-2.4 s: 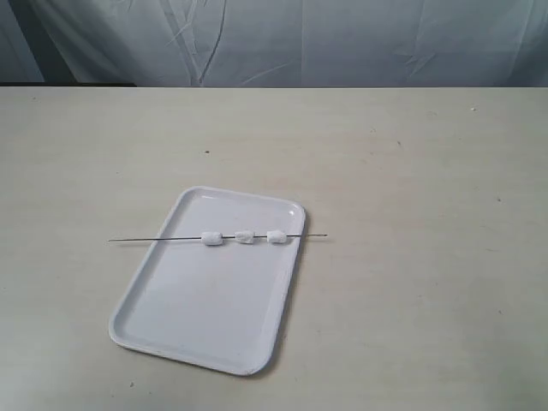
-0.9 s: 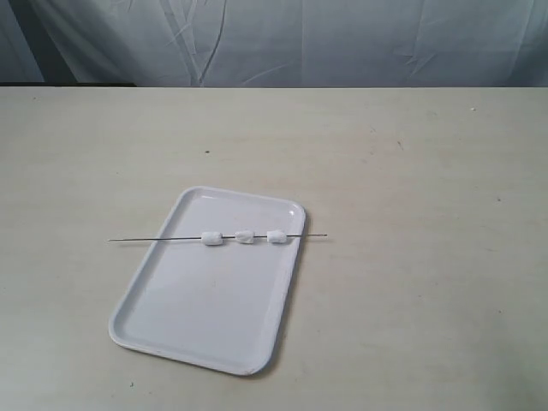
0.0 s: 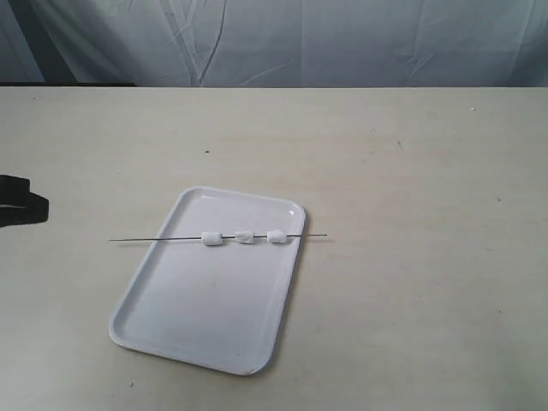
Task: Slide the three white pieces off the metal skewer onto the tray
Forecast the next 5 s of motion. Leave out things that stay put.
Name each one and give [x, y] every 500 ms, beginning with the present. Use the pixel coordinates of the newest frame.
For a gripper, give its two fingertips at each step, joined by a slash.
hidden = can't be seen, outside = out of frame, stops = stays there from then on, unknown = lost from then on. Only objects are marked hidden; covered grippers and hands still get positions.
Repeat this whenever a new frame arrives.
metal skewer: [218, 238] [218, 238] [218, 238] [218, 238] [217, 238] [213, 234] [207, 219] [200, 231] [193, 264] [186, 297] [187, 305]
white piece: [277, 236] [277, 236] [277, 236] [277, 236] [276, 236] [274, 226] [268, 180] [251, 171] [227, 200] [203, 229] [200, 236]
white piece: [245, 237] [245, 237] [245, 237] [245, 237] [244, 237] [242, 231] [241, 196] [230, 197] [212, 230] [194, 264] [193, 270]
white piece: [211, 238] [211, 238] [211, 238] [211, 238] [211, 238] [210, 235] [213, 213] [209, 223] [197, 263] [186, 303] [186, 310]
robot's left gripper: [46, 206]/[47, 206] [122, 240]/[142, 244] [143, 215]/[160, 233] [157, 210]/[164, 234] [166, 228]/[169, 251] [175, 244]/[175, 248] [162, 275]/[162, 276] [168, 261]/[169, 261] [200, 326]/[201, 325] [188, 368]/[189, 368] [189, 376]/[190, 375]
robot's right gripper: outside outside outside outside [534, 115]/outside [528, 106]/outside [464, 50]/[510, 62] [380, 92]/[409, 115] [312, 169]/[329, 191] [211, 219]/[233, 231] [181, 224]/[206, 233]

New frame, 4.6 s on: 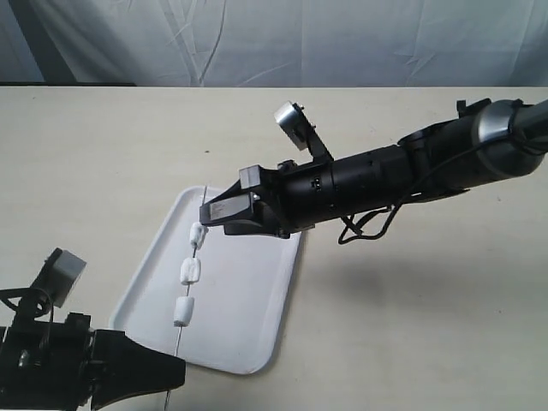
metal skewer: [185, 304] [188, 305] [187, 302] [189, 295] [189, 292] [183, 328] [179, 328] [176, 299] [178, 287] [177, 284] [176, 297]
white piece: [198, 235] [200, 236] [198, 241] [200, 232] [199, 225] [210, 222] [224, 256] stops
white piece: [190, 271] [193, 270] [193, 267] [195, 259] [194, 253] [189, 296] [185, 297] [180, 262] [182, 249] stops
white piece: [183, 311] [187, 310] [186, 307] [188, 299] [189, 292] [181, 341] [177, 340] [176, 301] [178, 283] [178, 278] [176, 273]
robot's left gripper: [186, 374]/[187, 373] [189, 376]/[190, 375] [189, 374]/[190, 374] [192, 364]/[192, 364] [194, 359]/[195, 358] outside outside [182, 359]/[183, 358] [185, 347]/[186, 346] [186, 339]/[187, 339] [190, 352]/[190, 352]
robot's right gripper: [200, 216]/[222, 227] [181, 225]/[205, 234] [178, 232]/[194, 239] [181, 234]/[192, 238] [181, 225]/[191, 229] [198, 196]/[209, 197] [210, 221]/[233, 221] [189, 239]/[209, 242] [173, 243]/[198, 249] [158, 262]/[174, 263] [160, 259]/[173, 259]

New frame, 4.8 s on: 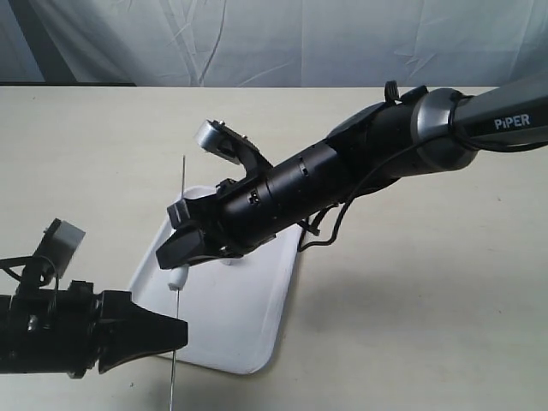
metal skewer: [178, 283] [173, 319] [174, 324] [176, 329] [177, 332] [179, 331] [180, 331] [181, 336] [167, 339] [160, 314] [168, 294]
white piece: [180, 253] [176, 245] [204, 266] [232, 288] [248, 301] stops
white piece: [178, 277] [174, 268] [179, 263] [184, 259] [188, 253] [191, 247] [193, 240] hidden [219, 255] [220, 308] [221, 343]
robot's left gripper: [189, 338]/[190, 337] outside outside outside outside [183, 404]/[184, 404] [184, 407]/[185, 406] outside outside [164, 408]/[165, 408] [165, 315]/[166, 315]
robot's right gripper: [160, 260]/[173, 261] [157, 249]/[170, 249] [179, 208]/[212, 209] [184, 210]/[212, 210] [183, 232]/[210, 236] [168, 246]/[197, 248] [174, 247]/[190, 248] [173, 197]/[189, 198] [194, 213]/[210, 210] [211, 247]/[242, 236] [221, 227]/[252, 210]

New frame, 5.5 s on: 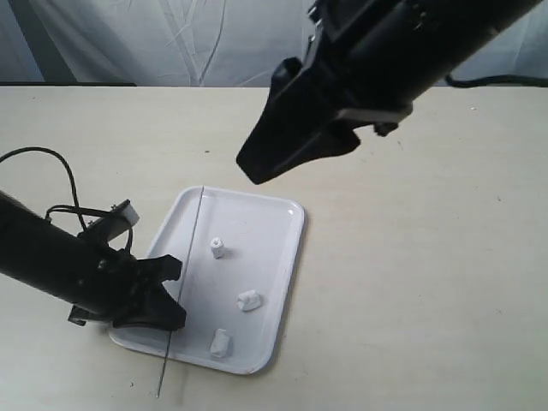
metal skewer: [181, 292] [186, 296] [190, 300] stops
robot's left gripper: [182, 323]/[183, 322] [185, 330]/[195, 326] [127, 166]/[128, 166] outside outside outside outside outside outside outside outside
robot's right gripper: [244, 175]/[274, 153] [325, 106]/[356, 71] outside outside outside outside outside outside outside outside outside

